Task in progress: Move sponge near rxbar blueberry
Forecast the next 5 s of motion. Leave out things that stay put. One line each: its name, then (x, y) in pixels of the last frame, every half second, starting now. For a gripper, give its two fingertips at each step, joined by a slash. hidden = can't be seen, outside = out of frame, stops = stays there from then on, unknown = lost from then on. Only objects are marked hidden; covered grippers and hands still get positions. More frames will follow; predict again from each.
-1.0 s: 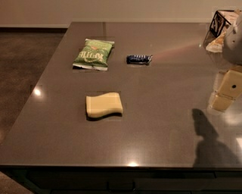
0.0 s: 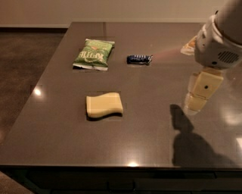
yellow sponge: (104, 105) (104, 105) (104, 105) (104, 105) (104, 105) (104, 106) (107, 101) (117, 85) (129, 69) (140, 65) (149, 63)
robot gripper with tan fingers: (190, 112)/(182, 51) (160, 115)/(154, 59) (135, 119)/(131, 69) (123, 124)/(122, 76) (116, 123)/(117, 84) (110, 118)/(112, 93) (112, 110)/(115, 91) (122, 93)/(124, 77) (131, 76)/(135, 63) (142, 73)/(145, 59) (149, 71)/(152, 58)

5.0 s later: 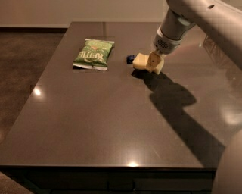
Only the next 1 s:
yellow sponge: (149, 63) (152, 65) (150, 70)
robot gripper with tan fingers: (149, 71)/(152, 58) (152, 72)/(157, 57) (147, 75)/(157, 55)

